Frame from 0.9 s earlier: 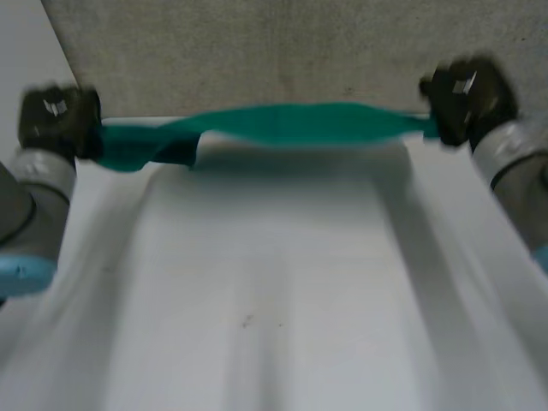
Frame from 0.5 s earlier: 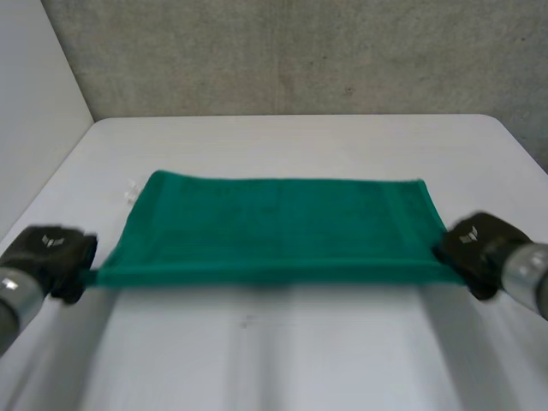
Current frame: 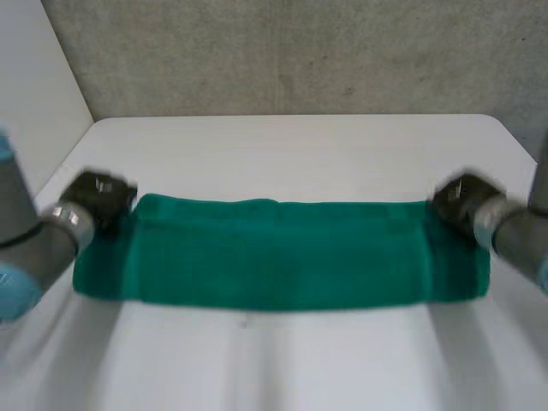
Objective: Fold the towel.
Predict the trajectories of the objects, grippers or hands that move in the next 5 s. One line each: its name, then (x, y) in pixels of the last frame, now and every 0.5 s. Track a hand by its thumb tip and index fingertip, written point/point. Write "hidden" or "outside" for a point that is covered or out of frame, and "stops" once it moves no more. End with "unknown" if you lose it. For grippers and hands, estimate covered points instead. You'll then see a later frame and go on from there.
green towel: (281, 254) (284, 34) (278, 212) (278, 233) (278, 247) (279, 250) (334, 257) (345, 264) (312, 267) (308, 266) (274, 267)
left robot hand: (122, 221)/(134, 199) (65, 48)/(70, 29) (122, 262)/(132, 236) (124, 236)/(134, 211) (138, 220)/(152, 175) (145, 239)/(163, 171) (139, 255)/(158, 183) (151, 253)/(169, 178) (180, 247)/(201, 170) (213, 256)/(238, 178) (193, 249)/(211, 169)
right robot hand: (449, 228)/(433, 207) (509, 27)/(500, 9) (431, 255)/(409, 231) (427, 228)/(409, 205) (428, 218)/(410, 178) (446, 253)/(428, 207) outside outside (308, 286)/(266, 233) (384, 294)/(365, 255) (257, 293)/(225, 252)

